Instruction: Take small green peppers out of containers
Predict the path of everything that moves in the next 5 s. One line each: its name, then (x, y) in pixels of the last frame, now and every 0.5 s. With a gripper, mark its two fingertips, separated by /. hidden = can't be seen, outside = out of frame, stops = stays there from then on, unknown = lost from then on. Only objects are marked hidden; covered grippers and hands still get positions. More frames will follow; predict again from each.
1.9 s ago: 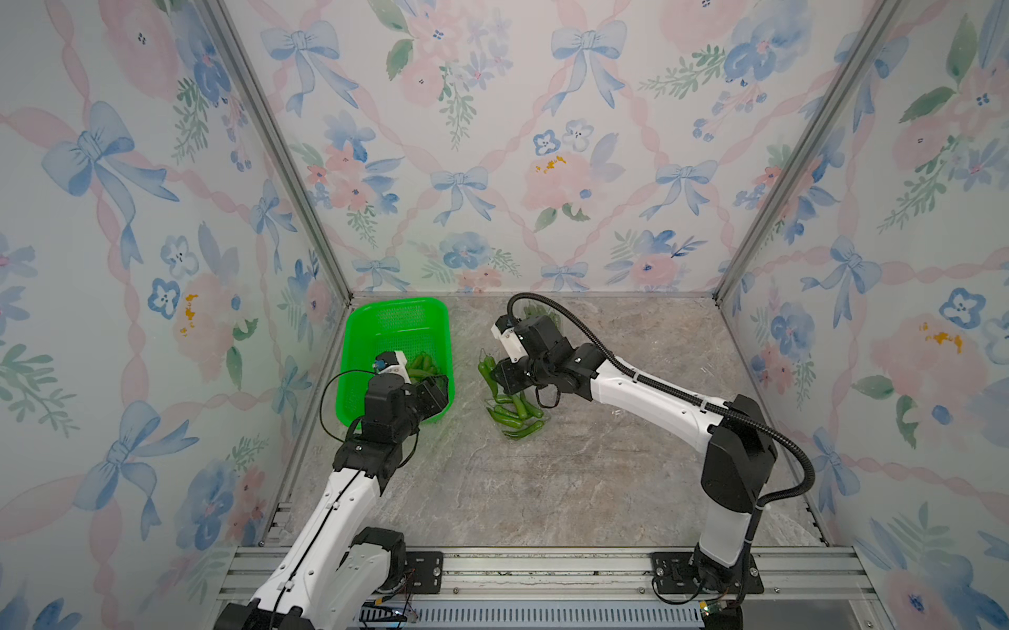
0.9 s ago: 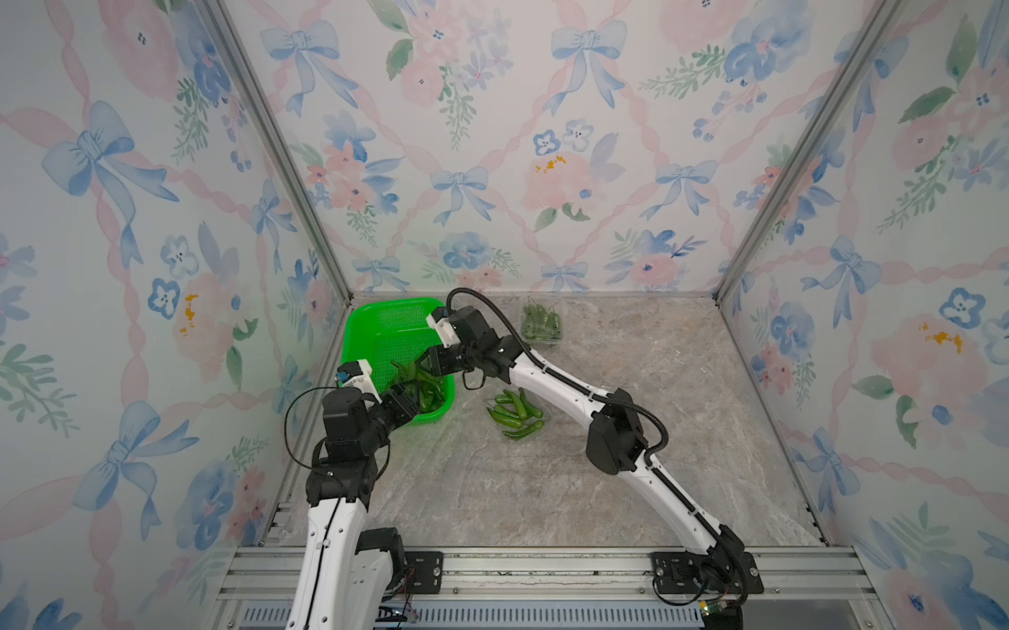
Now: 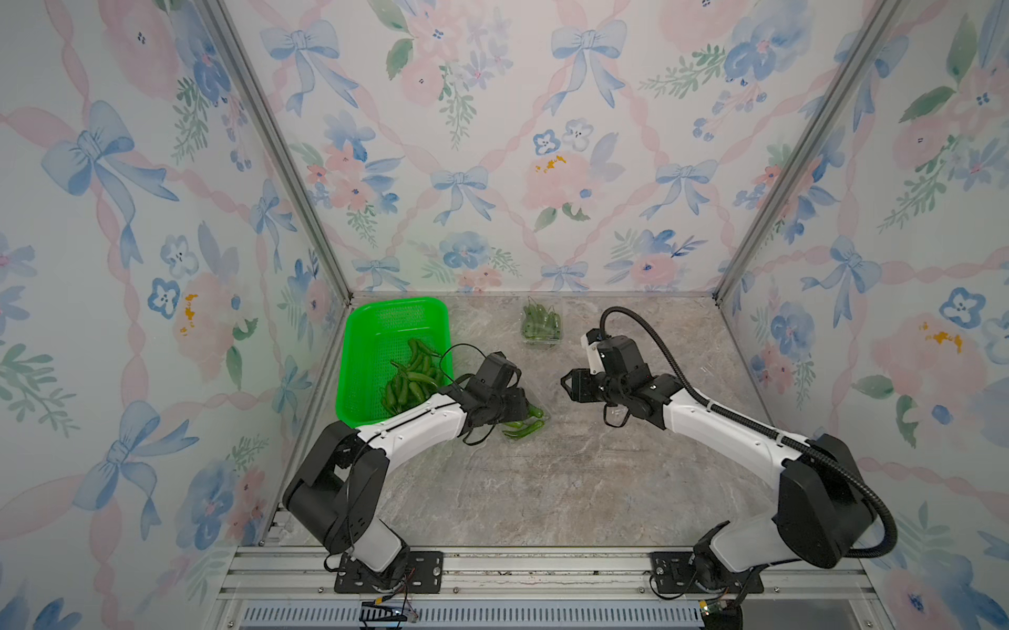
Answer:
bunch of small green peppers: (512, 411) (515, 405) (511, 394) (488, 366) (454, 344) (427, 338) (420, 346) stops
robot's left gripper: (510, 409)/(528, 406) (512, 415)/(529, 412) (520, 412)/(527, 411) (519, 401)/(525, 400) (471, 347)/(476, 345) (419, 311)/(423, 308) (420, 342)/(434, 330) (494, 356)/(511, 349) (525, 410)/(543, 405) stops
robot's right gripper: (563, 381)/(580, 380) (579, 379)/(596, 380) (586, 378)/(603, 378) (582, 377)/(598, 377) (566, 362)/(582, 362) (550, 362)/(565, 362) (540, 366)/(555, 366) (554, 379)/(571, 377) (582, 382)/(600, 383) (594, 381)/(612, 382) (595, 381)/(612, 383)

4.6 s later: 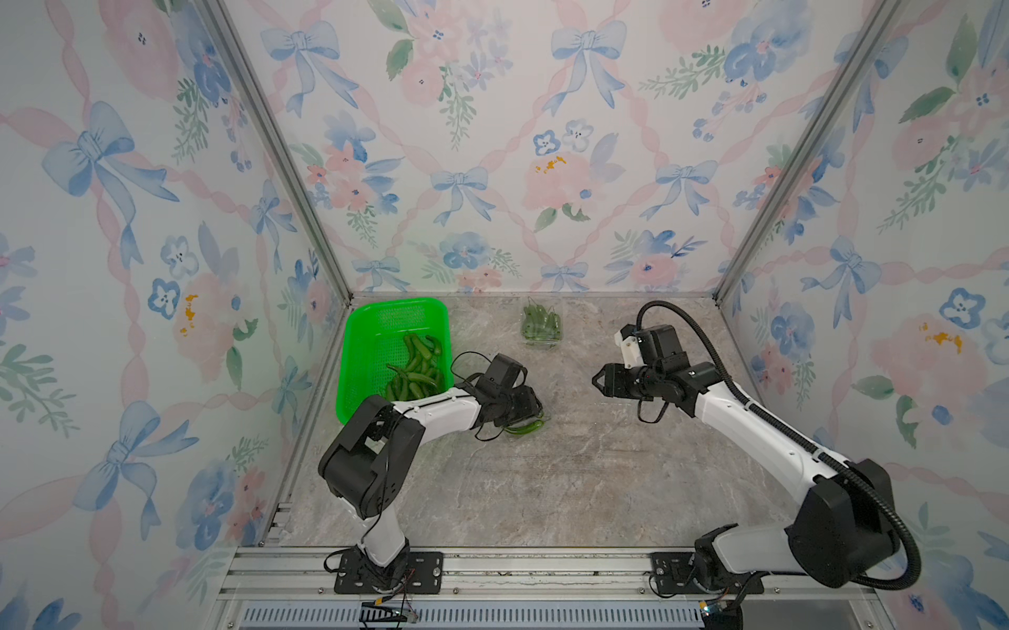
bunch of small green peppers: (525, 422) (525, 419) (518, 407) (463, 352) (412, 336) (398, 354) stops
robot's left gripper: (525, 414)/(541, 407) (525, 411)/(536, 406) (528, 404)/(533, 402) (502, 356)/(506, 353) (385, 325)/(389, 321) (390, 356)/(400, 342) (495, 379)/(510, 372) (510, 410)/(527, 403) stops
robot's right gripper: (594, 381)/(612, 383) (594, 381)/(611, 383) (587, 382)/(604, 384) (549, 344)/(563, 346) (497, 347)/(510, 348) (502, 369)/(516, 370) (574, 375)/(591, 376) (587, 390)/(606, 391) (594, 384)/(612, 385) stops

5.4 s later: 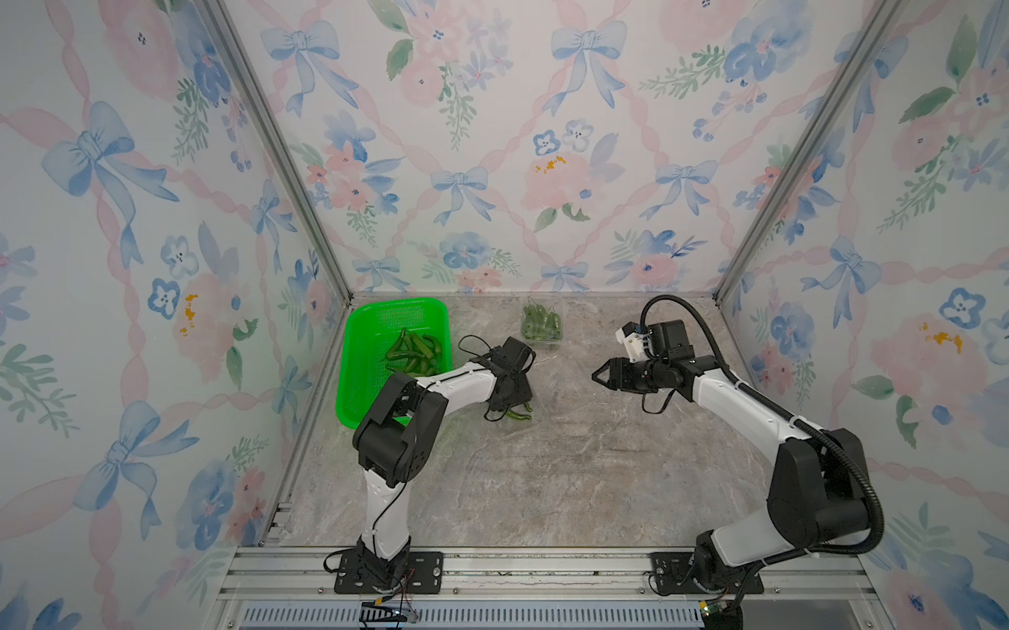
clear plastic container: (517, 406) (517, 406) (517, 406) (517, 406) (517, 406) (517, 406) (523, 405) (552, 401) (580, 397) (623, 391) (641, 394)
pair of curved green peppers: (514, 411) (514, 406) (512, 392) hidden hidden (396, 357) (393, 365) hidden hidden hidden hidden
robot's left gripper: (512, 402)/(525, 397) (516, 399)/(520, 398) (514, 387)/(518, 386) (512, 380)/(516, 379) (461, 351)/(465, 349) (385, 359)/(389, 357) (385, 363)/(400, 352) (445, 326)/(462, 319) (475, 329)/(492, 323) (486, 329)/(502, 323) (496, 317)/(512, 310)
robot's right gripper: (594, 377)/(609, 380) (594, 377)/(609, 380) (584, 381)/(599, 383) (572, 378)/(587, 378) (555, 373)/(571, 372) (545, 374)/(560, 374) (507, 397)/(522, 395) (508, 398)/(525, 394) (560, 393)/(579, 387) (596, 387)/(615, 382) (571, 319)/(591, 325)

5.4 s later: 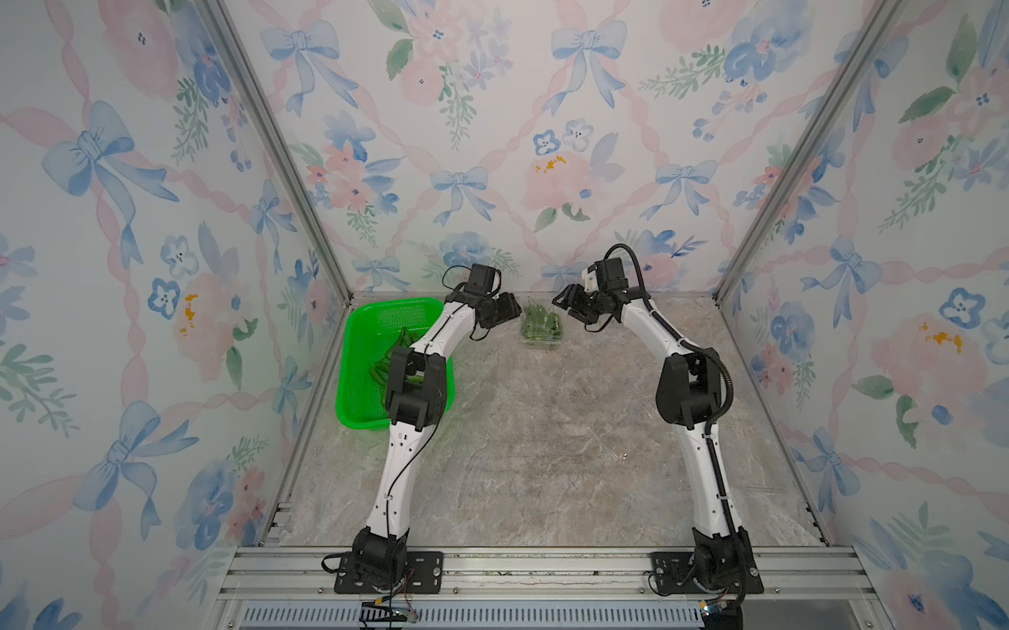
green plastic basket: (397, 361) (397, 361) (397, 361) (397, 361) (397, 361) (396, 361) (392, 359) (383, 355) (374, 350) stops
clear clamshell of green peppers: (541, 324) (538, 326) (536, 328) (521, 351) (507, 379) (504, 391) stops
bunch of small green peppers: hidden hidden hidden hidden (416, 380) (415, 380) (410, 377) (399, 371) (389, 365) stops
bunch of small green peppers: (421, 350) (421, 350) (421, 350) (421, 350) (421, 350) (419, 350) (416, 348) (408, 344) (400, 339) stops
bunch of small green peppers: (400, 354) (400, 354) (400, 354) (400, 354) (400, 354) (399, 354) (396, 353) (389, 349) (382, 345) stops
pair of curved green peppers: (393, 365) (393, 365) (393, 365) (393, 365) (393, 365) (391, 365) (388, 364) (381, 360) (374, 356) stops
robot's left gripper: (506, 317)/(522, 310) (514, 318)/(530, 311) (517, 325)/(531, 319) (500, 353)/(514, 347) (484, 381)/(499, 374) (472, 399)/(488, 391) (468, 396)/(480, 390) (455, 392)/(464, 387) (463, 392)/(472, 387) stops
robot's right gripper: (554, 301)/(569, 311) (551, 304)/(565, 315) (542, 314)/(553, 322) (522, 333)/(534, 341) (510, 364)/(523, 369) (515, 393)/(531, 396) (511, 369)/(530, 372) stops

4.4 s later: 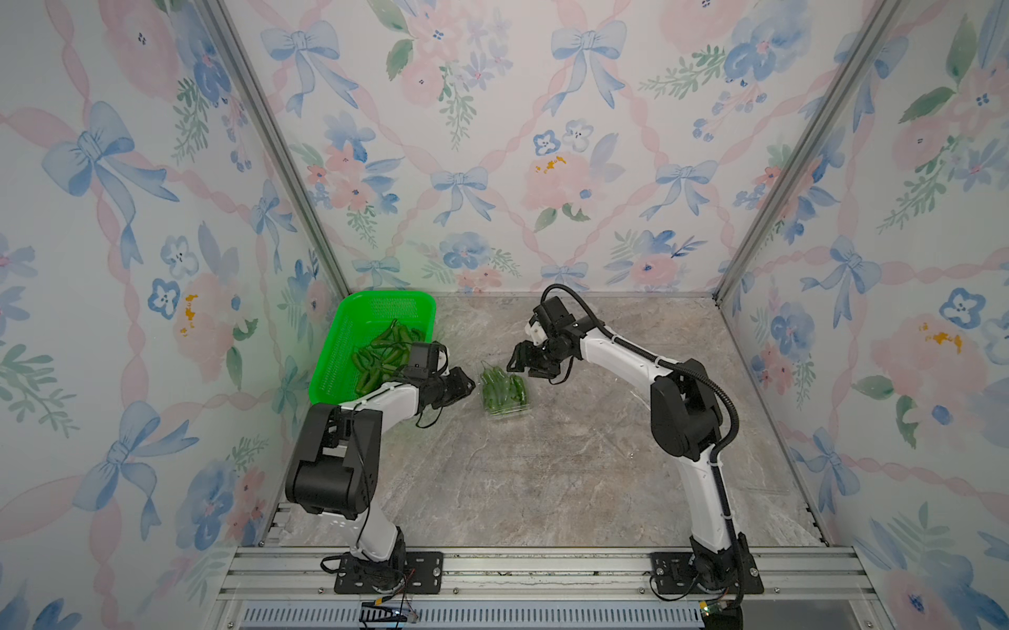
clear clamshell of green peppers: (503, 392) (503, 392) (503, 392) (504, 391) (504, 390) (503, 389) (499, 388) (494, 385) (488, 383) stops
robot's right gripper: (508, 369)/(527, 374) (507, 368)/(526, 373) (508, 367)/(527, 372) (509, 367)/(529, 372) (507, 367)/(527, 373) (502, 371)/(521, 377) (500, 374)/(518, 380) (525, 365)/(545, 371) (507, 380)/(529, 373) (480, 409)/(500, 393) (473, 413)/(493, 396)

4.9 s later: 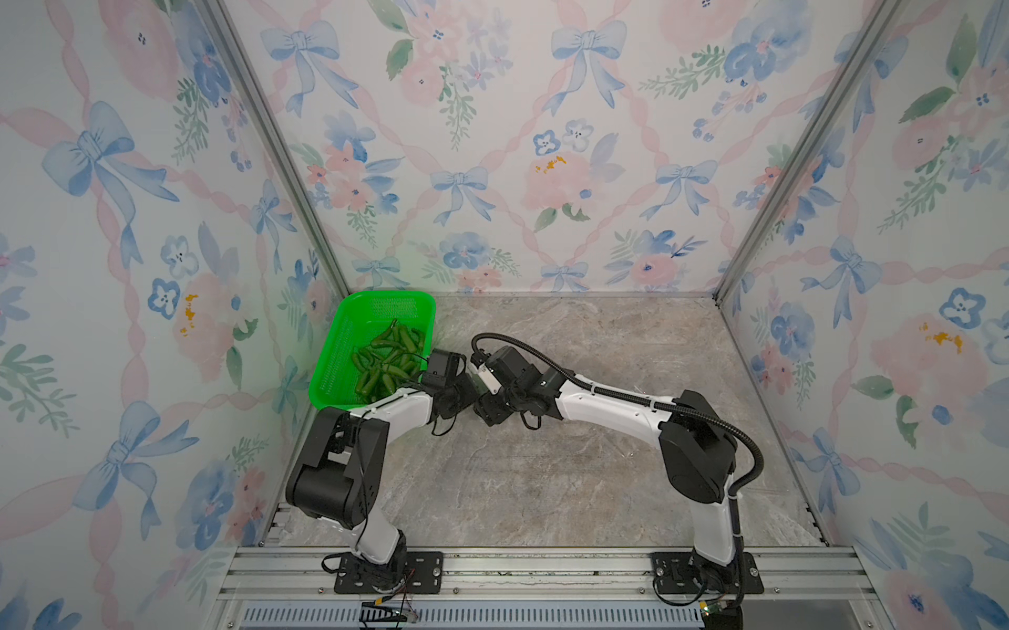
robot's left gripper: (472, 396)/(472, 396) (474, 396)/(474, 396) (474, 396)/(474, 396) (474, 396)/(474, 396) (475, 396)/(475, 396) (474, 396)/(475, 396) (477, 394)/(478, 394) (474, 393)/(474, 393) (469, 399)/(475, 396) (465, 393)/(476, 386) (453, 385)/(466, 378)
robot's right gripper: (475, 410)/(496, 394) (473, 412)/(494, 396) (471, 412)/(493, 397) (475, 413)/(492, 401) (484, 408)/(488, 405) (491, 404)/(491, 404) (499, 390)/(499, 389) (511, 363)/(511, 363) (528, 347)/(547, 346) (538, 346)/(559, 346) (497, 380)/(511, 377)

